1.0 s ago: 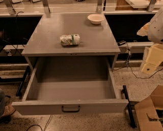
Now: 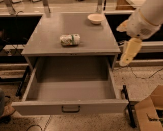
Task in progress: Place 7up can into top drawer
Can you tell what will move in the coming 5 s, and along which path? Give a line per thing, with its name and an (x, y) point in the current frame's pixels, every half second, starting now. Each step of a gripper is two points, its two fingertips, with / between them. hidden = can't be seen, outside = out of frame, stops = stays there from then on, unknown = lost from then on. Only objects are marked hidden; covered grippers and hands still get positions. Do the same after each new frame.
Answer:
7up can: (70, 40) (70, 40) (70, 40) (70, 40) (70, 40) (70, 40) (70, 40) (70, 40) (69, 39) (71, 39) (73, 39)
robot gripper: (123, 65)/(117, 29) (104, 55)/(100, 25) (97, 51)/(93, 24) (94, 50)/(90, 24) (89, 49)/(85, 25) (83, 48)/(80, 25) (79, 48)/(76, 27) (76, 47)/(74, 32) (74, 45)/(73, 35) (77, 45)/(76, 34) (79, 46)/(78, 34)

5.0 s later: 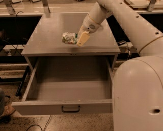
7up can: (73, 39) (70, 46) (67, 54) (65, 61) (66, 69) (69, 74) (77, 75) (79, 75) (80, 75) (84, 77) (88, 77)
robot gripper: (79, 46)/(78, 34) (76, 54)/(75, 42) (72, 62)/(73, 50) (70, 70)/(71, 57) (71, 76)/(72, 64) (74, 81)/(75, 70) (80, 82)/(83, 72) (81, 82)/(84, 72) (82, 82)/(85, 72) (83, 84)/(90, 69) (86, 89)/(96, 68)

